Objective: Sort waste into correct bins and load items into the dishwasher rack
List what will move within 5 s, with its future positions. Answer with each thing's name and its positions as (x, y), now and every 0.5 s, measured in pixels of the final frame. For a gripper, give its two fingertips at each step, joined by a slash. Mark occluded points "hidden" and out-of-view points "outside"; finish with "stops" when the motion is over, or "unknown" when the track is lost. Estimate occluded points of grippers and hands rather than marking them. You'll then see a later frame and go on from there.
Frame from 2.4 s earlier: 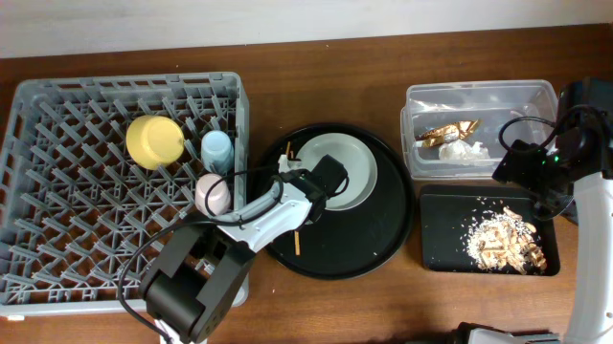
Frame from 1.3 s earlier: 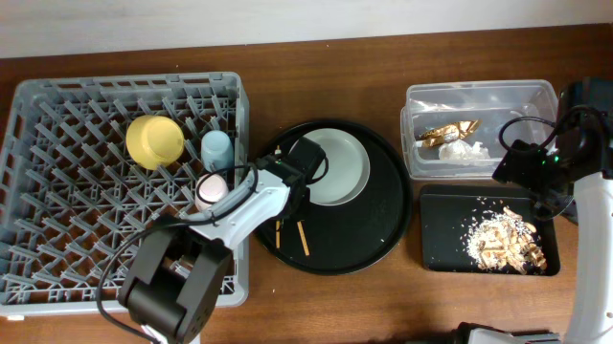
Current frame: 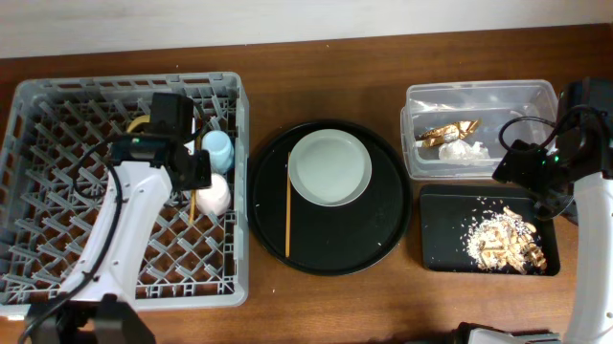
pale grey plate: (329, 167) (329, 167) (329, 167) (331, 167) (337, 168) (337, 168) (337, 168) (337, 168) (337, 168) (268, 149) (178, 111)
wooden chopstick: (288, 204) (288, 204) (289, 204) (289, 202) (274, 196) (198, 185) (198, 197) stops
robot's left gripper: (178, 179)/(199, 177) (250, 183)/(271, 184) (286, 214)/(299, 214) (292, 220)/(294, 220) (277, 195)/(277, 195) (197, 194)/(197, 194) (190, 197)/(209, 195) (354, 175)/(371, 183) (362, 191)/(377, 199) (357, 157)/(357, 157) (176, 94)/(176, 94)

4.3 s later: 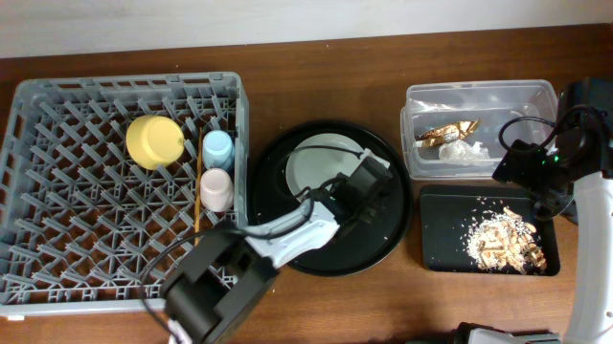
pale grey plate: (328, 171) (178, 117) (179, 102) (173, 98) (184, 103) (197, 107) stops
robot's left gripper: (366, 189)/(366, 189) (204, 107)/(204, 107) (174, 88)/(174, 88) (164, 79)/(164, 79) (175, 79)/(175, 79) (155, 57)/(153, 39) (86, 183)/(131, 148) (74, 189)/(121, 154) stops
robot's right gripper: (507, 177)/(559, 206) (507, 177)/(559, 206) (507, 177)/(559, 206) (507, 177)/(559, 206) (507, 177)/(559, 206) (507, 177)/(559, 206) (507, 177)/(559, 206) (502, 175)/(556, 204) (520, 207)/(591, 216) (423, 201)/(474, 193) (437, 204)/(487, 203)

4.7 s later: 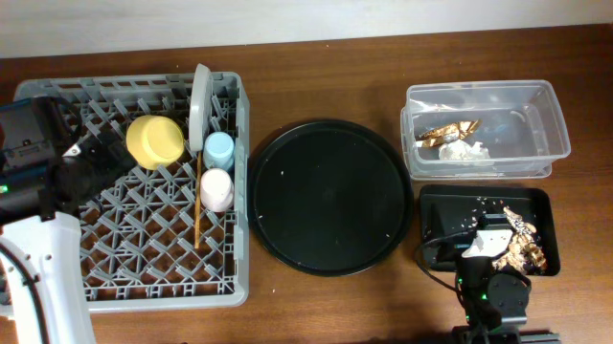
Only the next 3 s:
robot's left gripper: (72, 190)/(120, 155) (72, 190)/(120, 155) (88, 211)/(140, 178) (108, 237)/(157, 215) (148, 228)/(192, 215) (148, 226)/(199, 219) (148, 226)/(199, 219)

